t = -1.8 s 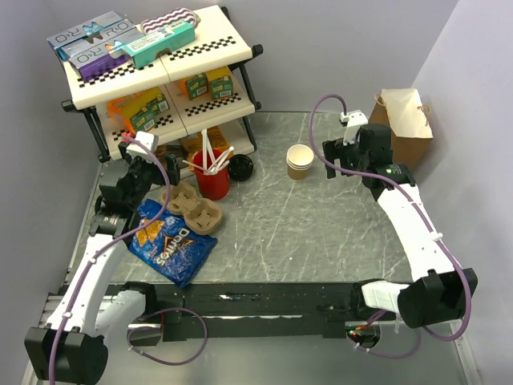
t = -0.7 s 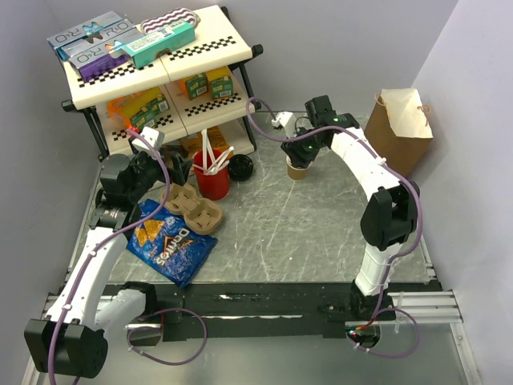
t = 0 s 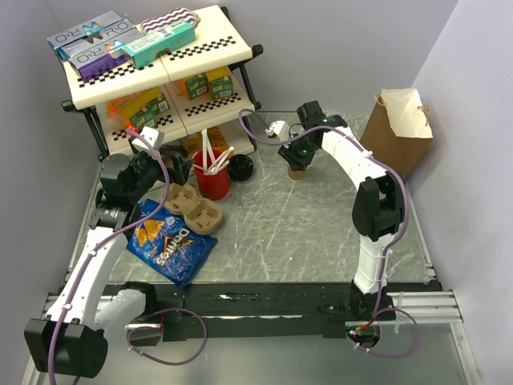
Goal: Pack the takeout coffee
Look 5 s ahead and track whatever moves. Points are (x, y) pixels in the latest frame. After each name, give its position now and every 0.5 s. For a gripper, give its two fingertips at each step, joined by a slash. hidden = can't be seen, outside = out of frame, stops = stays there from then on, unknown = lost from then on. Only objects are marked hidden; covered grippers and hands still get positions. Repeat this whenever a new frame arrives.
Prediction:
brown paper cup: (300, 160) (300, 160) (300, 160) (300, 160) (300, 160) (300, 160) (303, 158) (307, 154) (313, 147) (313, 156) (307, 181)
stack of paper cups: (299, 163) (299, 163) (299, 163) (299, 163) (299, 163) (300, 163) (302, 162) (306, 160) (311, 158) stops
robot's right gripper: (293, 170)/(296, 164) (294, 164)/(296, 159) (293, 164)/(297, 155) (295, 165)/(298, 158) (296, 167)/(298, 162) (297, 166)/(298, 164) (298, 163)/(298, 163) (303, 156)/(303, 156) (312, 152)/(312, 152) (309, 138)/(309, 138) (301, 224)/(301, 224)

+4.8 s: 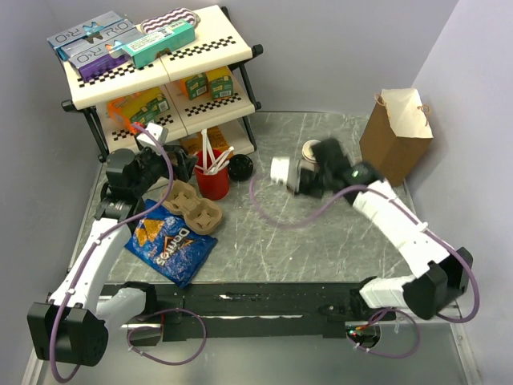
brown paper cup: (309, 174) (306, 192) (303, 209) (302, 217) stops
robot's left gripper: (172, 147)/(197, 157) (174, 143)/(199, 154) (179, 138)/(204, 152) (222, 119)/(240, 141) (256, 160)/(268, 171) (253, 163)/(262, 170) (247, 159)/(254, 164) (248, 161)/(254, 165) (249, 164)/(255, 169) stops
robot's right gripper: (299, 189)/(299, 189) (301, 225)/(301, 225) (301, 230)/(301, 223) (306, 166)/(314, 156) (335, 148)/(352, 145) (333, 153)/(349, 152) (330, 154)/(346, 153) (330, 154)/(346, 153) (329, 155)/(345, 154) stops

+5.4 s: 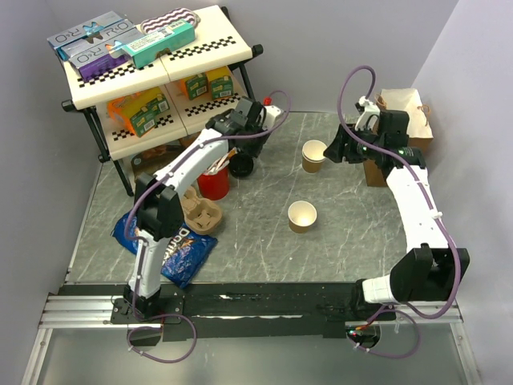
black cup lid: (248, 148) (261, 153) (253, 163) (252, 165) (252, 167) (260, 170) (276, 175) (297, 193) (301, 206) stops
robot's left gripper: (259, 154)/(259, 154) (263, 167)/(263, 167) (251, 177)/(251, 177) (251, 180)/(251, 180) (249, 181)/(249, 181) (249, 175)/(247, 186) (230, 149)/(236, 176) (265, 158)/(274, 179) (278, 170)/(291, 182) (281, 180)/(294, 191) (284, 183)/(296, 193)
robot's right gripper: (324, 153)/(339, 152) (307, 178)/(319, 158) (279, 194)/(279, 166) (257, 189)/(251, 167) (252, 180)/(246, 168) (251, 174)/(249, 169) (274, 181)/(274, 174) (298, 197)/(301, 193) (303, 208)/(305, 207) stops

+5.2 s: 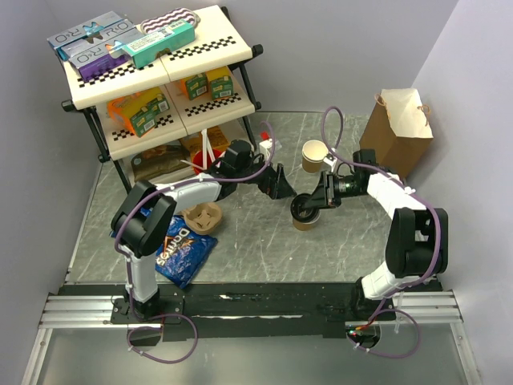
robot's left gripper: (285, 185)/(296, 195) (286, 193)/(296, 203) (291, 195)/(300, 206) (293, 195)/(303, 206) (293, 196)/(303, 207) (293, 196)/(303, 207) (293, 197)/(303, 208) (292, 200)/(303, 209) (292, 200)/(302, 206) (290, 199)/(301, 199) (291, 197)/(302, 195)
robot's right gripper: (304, 206)/(306, 207) (305, 204)/(308, 205) (306, 205)/(312, 206) (308, 202)/(317, 203) (311, 201)/(321, 202) (312, 202)/(321, 202) (315, 203)/(323, 204) (314, 207)/(321, 208) (315, 207)/(319, 210) (313, 208)/(317, 211) (312, 207)/(314, 211)

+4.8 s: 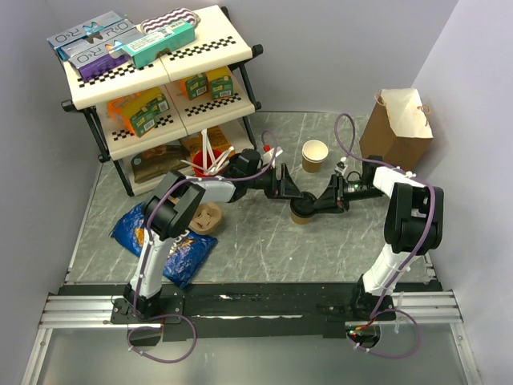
robot's left gripper: (290, 198)/(301, 196) (291, 196)/(303, 194) (287, 192)/(298, 192) (286, 195)/(296, 195) (288, 191)/(297, 190) (286, 190)/(297, 187) (286, 191)/(296, 187) (286, 191)/(295, 188) (286, 192)/(296, 188) (285, 184)/(296, 183) (273, 190)/(285, 189)
robot's right gripper: (312, 207)/(315, 211) (311, 205)/(315, 212) (315, 198)/(320, 203) (314, 198)/(319, 203) (314, 196)/(319, 202) (310, 195)/(317, 201) (303, 195)/(309, 200) (303, 197)/(307, 202) stops

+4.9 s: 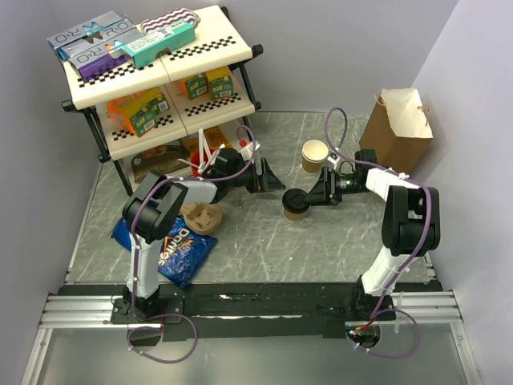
robot's left gripper: (273, 190)/(285, 188) (273, 196)/(284, 195) (274, 197)/(285, 197) (274, 197)/(285, 198) (274, 193)/(286, 197) (282, 188)/(289, 197) (283, 204)/(291, 214) (283, 204)/(294, 211) (285, 203)/(296, 211) (285, 176)/(293, 186) (267, 140)/(274, 160)
robot's right gripper: (304, 199)/(311, 203) (304, 199)/(311, 203) (303, 200)/(308, 204) (304, 201)/(308, 205) (304, 200)/(308, 204) (304, 200)/(310, 204) (304, 200)/(310, 204) (304, 200)/(310, 204) (304, 200)/(310, 203) (309, 188)/(319, 187) (305, 219)/(313, 198)

